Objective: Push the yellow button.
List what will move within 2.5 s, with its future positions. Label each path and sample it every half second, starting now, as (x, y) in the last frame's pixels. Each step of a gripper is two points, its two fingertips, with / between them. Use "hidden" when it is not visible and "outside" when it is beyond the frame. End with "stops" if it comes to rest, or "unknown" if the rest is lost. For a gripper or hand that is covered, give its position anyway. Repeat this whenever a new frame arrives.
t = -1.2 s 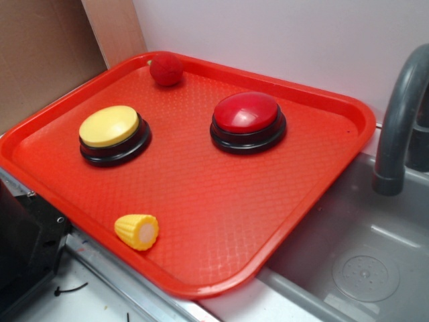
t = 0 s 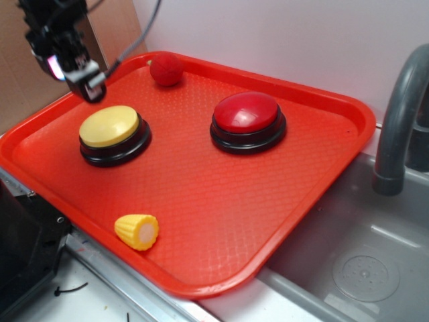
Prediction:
robot's right gripper: (69, 77)/(97, 93) (86, 119)/(110, 137) (91, 106)/(115, 123) (81, 83)/(106, 98) (73, 68)/(99, 81) (65, 55)/(93, 67)

